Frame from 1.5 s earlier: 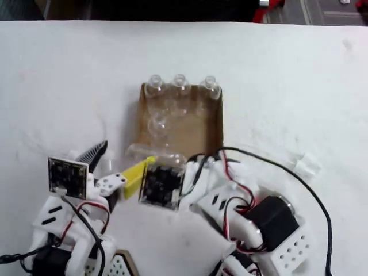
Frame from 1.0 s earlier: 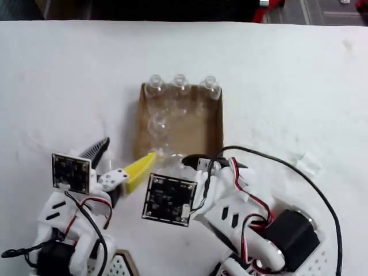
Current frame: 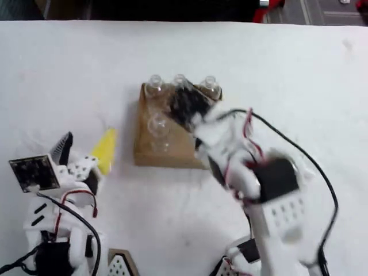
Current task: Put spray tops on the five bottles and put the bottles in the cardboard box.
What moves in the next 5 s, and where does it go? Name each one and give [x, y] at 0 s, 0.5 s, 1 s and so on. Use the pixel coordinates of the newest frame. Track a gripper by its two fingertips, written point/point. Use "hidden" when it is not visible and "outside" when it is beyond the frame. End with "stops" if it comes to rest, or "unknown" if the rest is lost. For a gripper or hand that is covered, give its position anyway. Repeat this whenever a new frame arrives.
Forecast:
clear plastic bottle: [204, 146] [202, 144] [200, 142] [199, 140] [199, 140] [197, 140] stops
right gripper: [196, 151]/[209, 141] [195, 146]/[208, 137] [194, 142]/[208, 133] [193, 139]/[207, 130] [193, 139]/[207, 130] [190, 139]/[204, 130] [189, 139]/[205, 129] [188, 138]/[207, 127] [192, 135]/[212, 123] [202, 129]/[222, 117] [256, 130]/[275, 123]

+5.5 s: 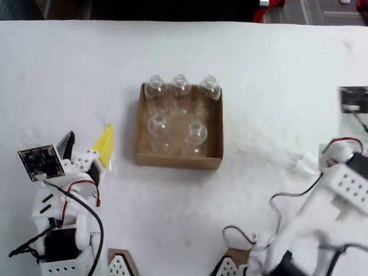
white spray top with tube: [298, 156] [298, 156] [298, 156] [298, 156] [298, 157] [298, 157] [297, 156] [301, 132] [309, 92] [317, 53] [265, 23]
right gripper: [330, 147]/[343, 160] [325, 148]/[337, 163] [315, 150]/[326, 165] [312, 152]/[323, 167] [315, 153]/[325, 167] [316, 155]/[321, 166] [314, 154]/[318, 164] [314, 126]/[320, 135] [316, 80]/[327, 88] [318, 34]/[333, 42] [257, 6]/[276, 9]

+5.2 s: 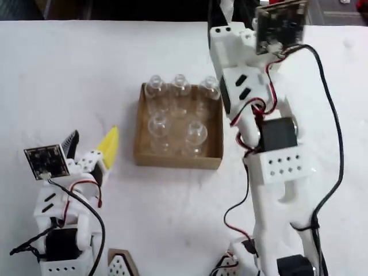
white spray top with tube: [228, 14] [225, 17] [224, 25] [220, 42] [215, 59] [212, 74] [212, 79] [210, 81] stops
right gripper: [216, 0]/[236, 0] [215, 2]/[233, 0] [215, 9]/[233, 8] [212, 26]/[229, 25] [209, 43]/[225, 42] [207, 57]/[222, 56] [211, 57]/[228, 57] [220, 48]/[246, 46] [243, 65]/[268, 66] [275, 101]/[295, 107] [306, 136]/[321, 148]

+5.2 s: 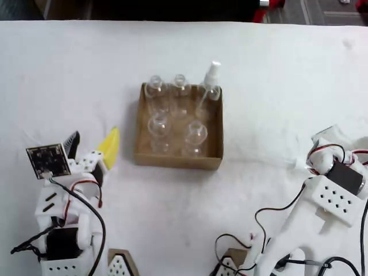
white spray top with tube: [292, 164] [292, 164] [292, 164] [292, 164] [297, 170] stops
right gripper: [319, 151]/[332, 164] [312, 153]/[325, 168] [305, 155]/[318, 172] [301, 159]/[313, 175] [307, 162]/[317, 177] [303, 160]/[317, 173] [300, 158]/[316, 169] [298, 157]/[316, 166] [298, 157]/[316, 166] [299, 158]/[312, 165] [299, 158]/[309, 164]

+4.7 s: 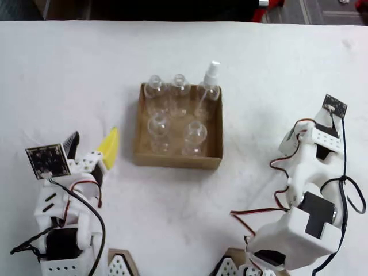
white spray top with tube: [296, 168] [296, 168] [295, 139] [295, 110] [268, 97] [234, 86] [210, 79] [205, 82] [204, 80] [204, 78] [204, 83]
right gripper: [299, 158]/[309, 164] [299, 158]/[309, 164] [296, 124]/[310, 128] [292, 91]/[310, 91] [264, 77]/[282, 75] [230, 68]/[247, 64] [206, 62]/[221, 57] [200, 65]/[215, 60] [199, 64]/[213, 59] [198, 61]/[213, 56] [199, 66]/[214, 62]

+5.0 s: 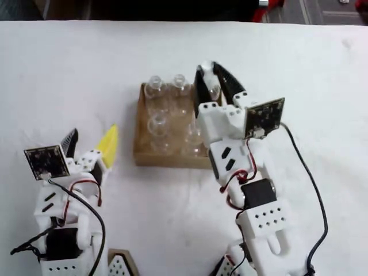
white spray top with tube: [204, 83] [201, 98] [200, 107] [200, 112] [200, 113] [201, 119] [197, 128] stops
left gripper: [76, 128]/[115, 124] [76, 128]/[115, 124] [76, 128]/[115, 124] [76, 128]/[115, 124] [76, 128]/[115, 124] [76, 128]/[115, 124] [76, 128]/[115, 124] [76, 128]/[115, 124] [76, 128]/[115, 124] [72, 129]/[111, 123] [66, 130]/[105, 122]
right gripper: [199, 66]/[214, 62] [195, 83]/[209, 79] [194, 93]/[207, 88] [194, 98]/[208, 93] [195, 100]/[209, 95] [197, 105]/[213, 100] [200, 109]/[223, 104] [220, 119]/[236, 117] [240, 130]/[248, 130] [248, 134]/[253, 135] [247, 134]/[252, 135]

